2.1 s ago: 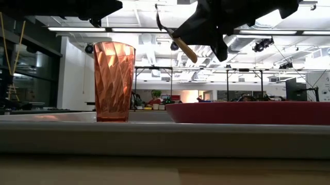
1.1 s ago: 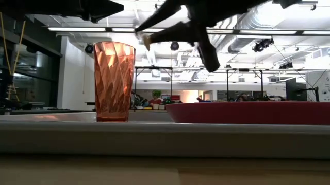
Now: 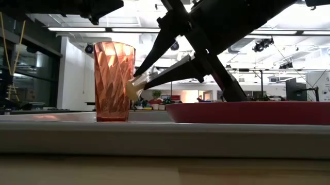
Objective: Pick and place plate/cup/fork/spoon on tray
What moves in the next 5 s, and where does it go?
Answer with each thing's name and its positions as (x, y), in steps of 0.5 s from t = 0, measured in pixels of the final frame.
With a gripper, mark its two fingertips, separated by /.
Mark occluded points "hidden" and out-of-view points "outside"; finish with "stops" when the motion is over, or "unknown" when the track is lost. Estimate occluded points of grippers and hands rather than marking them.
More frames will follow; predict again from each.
metal spoon with wooden handle: (139, 84) (142, 88) (143, 92) (149, 91) (154, 91) (153, 96) (153, 100) (152, 104) (151, 105) (151, 106) (152, 108)
robot's right gripper: (138, 77)/(142, 82) (137, 79)/(144, 87) (138, 84)/(145, 91) (141, 87)/(148, 94) (146, 83)/(154, 88) (137, 101)/(145, 106) (146, 96)/(154, 101) (145, 94)/(152, 99) (147, 97)/(155, 102) (144, 98)/(152, 104) (145, 103)/(153, 108)

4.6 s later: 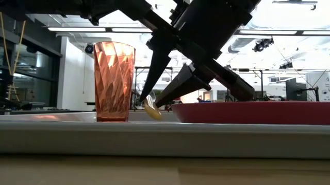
metal spoon with wooden handle: (151, 106) (153, 108) (155, 110) (157, 110) (158, 112) (159, 113) (154, 114) (140, 118) stops
red plate: (258, 113) (258, 113) (259, 113) (261, 113) (262, 113) (263, 113) (264, 113) stops
robot's right gripper: (143, 99)/(152, 105) (145, 103)/(153, 108) (147, 104)/(155, 109) (150, 107)/(159, 111) (152, 109)/(161, 114) (154, 110)/(162, 115) (152, 110)/(165, 117) (151, 109)/(165, 118) (150, 111)/(150, 112) (155, 88)/(156, 88) (176, 131)/(176, 131)

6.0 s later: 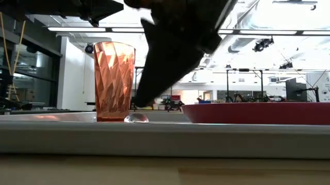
metal spoon with wooden handle: (136, 118) (136, 118) (136, 118) (141, 118) (143, 118) stops
robot's left gripper: (123, 6)/(123, 6) (123, 7)/(123, 7) (123, 7)/(123, 7) (123, 6)/(123, 6) (123, 7)/(123, 6) (123, 7)/(123, 7) (123, 7)/(123, 7) (123, 7)/(123, 7) (123, 7)/(123, 7) outside outside
robot's right gripper: (141, 105)/(141, 105) (101, 102)/(101, 102) (121, 125)/(121, 125) (132, 122)/(132, 122) (132, 100)/(132, 100) (189, 77)/(189, 77) (234, 69)/(234, 69) (212, 29)/(212, 29) (208, 41)/(208, 41) (207, 37)/(207, 37) (207, 37)/(207, 37)

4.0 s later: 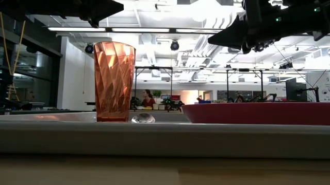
metal fork with wooden handle: hidden hidden hidden hidden hidden hidden hidden hidden hidden (94, 89) (100, 100)
robot's left gripper: (123, 7)/(123, 7) outside outside outside outside outside outside outside (16, 35)/(14, 34) (102, 82)/(100, 82) (104, 99)/(102, 99)

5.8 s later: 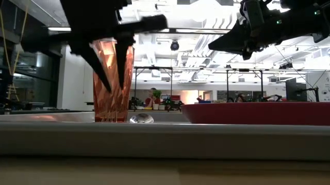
robot's left gripper: (124, 91)/(116, 93) (97, 10)/(96, 10) outside outside outside outside outside (96, 4)/(96, 4) (76, 7)/(76, 7) (74, 14)/(74, 14) (82, 36)/(82, 36)
robot's right gripper: (208, 47)/(208, 47) (208, 47)/(208, 47) (208, 47)/(208, 47) (208, 47)/(208, 47) (208, 48)/(208, 48) (208, 48)/(208, 48) (208, 47)/(208, 47) (208, 43)/(208, 43) (217, 31)/(217, 31) stops

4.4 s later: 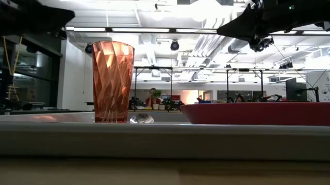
robot's left gripper: (75, 17)/(75, 17) (80, 30)/(80, 30) (81, 41)/(81, 41) stops
robot's right gripper: (217, 32)/(217, 32) (217, 32)/(217, 32) (217, 32)/(217, 32) (235, 30)/(235, 30) (252, 20)/(252, 20) (258, 33)/(258, 33) (258, 43)/(258, 43) (258, 48)/(258, 48) (257, 56)/(257, 56) (256, 60)/(256, 60) (257, 59)/(257, 59)

